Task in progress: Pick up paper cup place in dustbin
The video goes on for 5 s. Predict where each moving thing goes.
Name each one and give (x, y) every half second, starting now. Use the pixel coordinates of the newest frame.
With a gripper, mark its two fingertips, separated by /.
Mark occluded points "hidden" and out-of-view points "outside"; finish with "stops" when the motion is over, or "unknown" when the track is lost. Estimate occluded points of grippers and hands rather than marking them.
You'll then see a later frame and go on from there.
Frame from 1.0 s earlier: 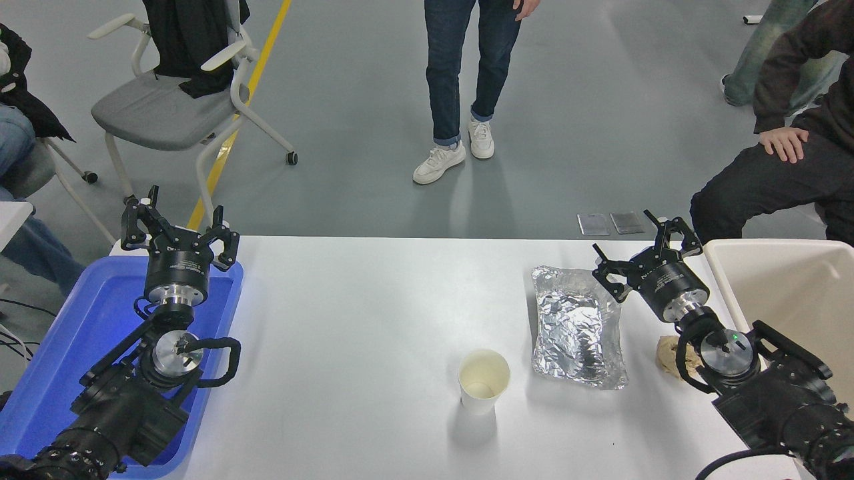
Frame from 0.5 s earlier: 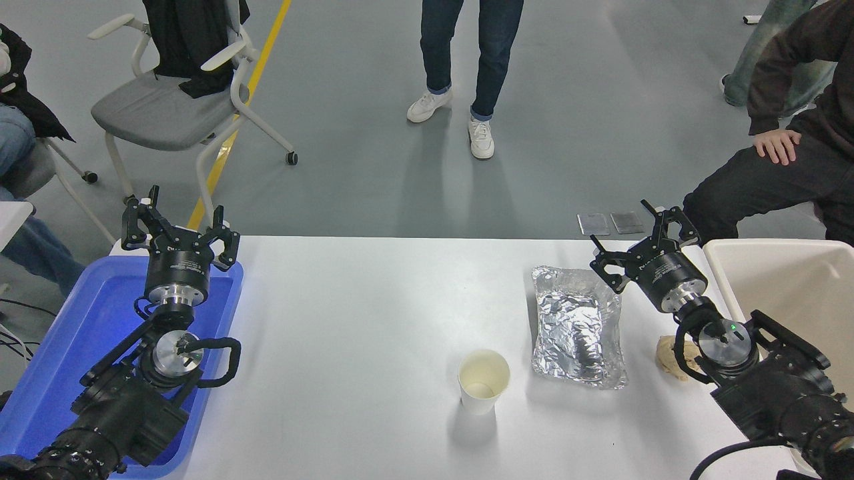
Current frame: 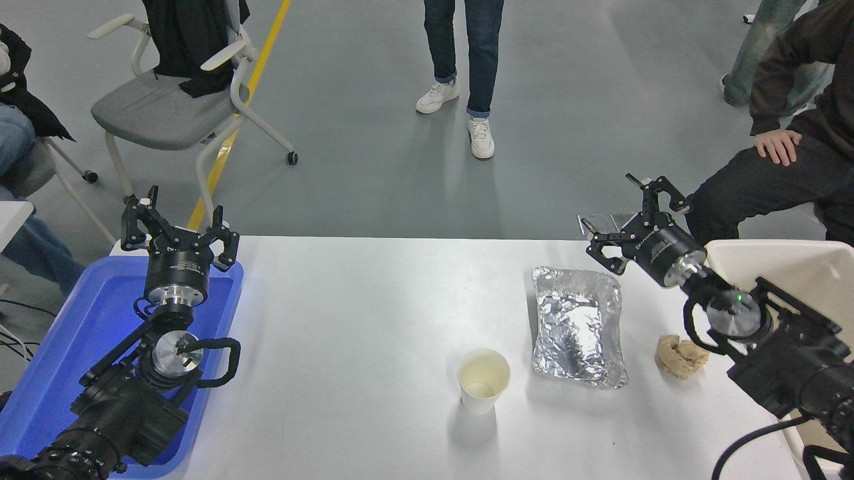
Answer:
white paper cup: (483, 380) (483, 380) (483, 380) (483, 380) (483, 380) (483, 380) (483, 380) (483, 380) (485, 377) (489, 371) (502, 338)
robot's right gripper: (622, 174)/(584, 217) (590, 157)/(599, 209) (569, 228)/(623, 242) (544, 274)/(612, 257) (516, 286)/(588, 270) (462, 278)/(528, 277) (458, 325)/(517, 327) (470, 365)/(525, 363) (496, 381)/(515, 380) (509, 376)/(509, 376) (524, 341)/(524, 341)

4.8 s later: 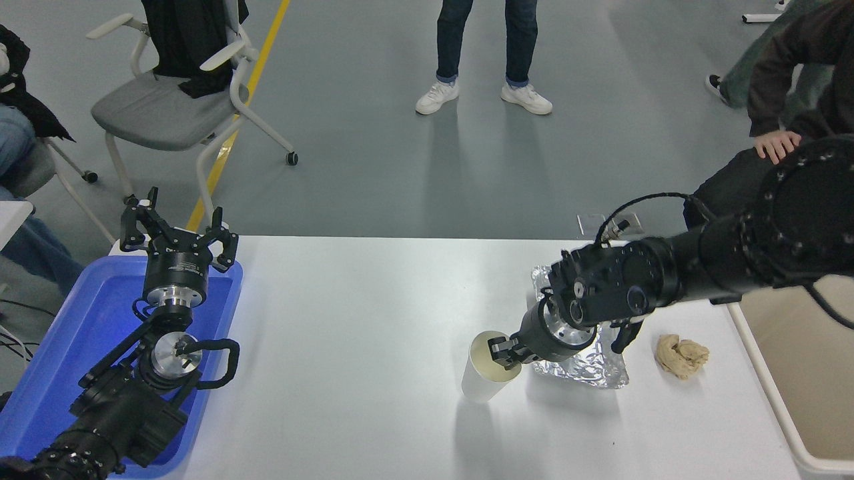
white paper cup: (490, 365) (519, 300) (556, 245) (677, 237) (801, 257) (840, 298) (815, 346) hidden hidden hidden hidden
robot's right gripper: (511, 366)/(511, 366) (551, 287)/(551, 287) (578, 240)/(578, 240) (704, 228)/(704, 228) (845, 253)/(845, 253) outside (821, 329)/outside (786, 319)/(852, 329) (706, 275)/(766, 270) (606, 271)/(669, 261) (513, 287)/(585, 281)

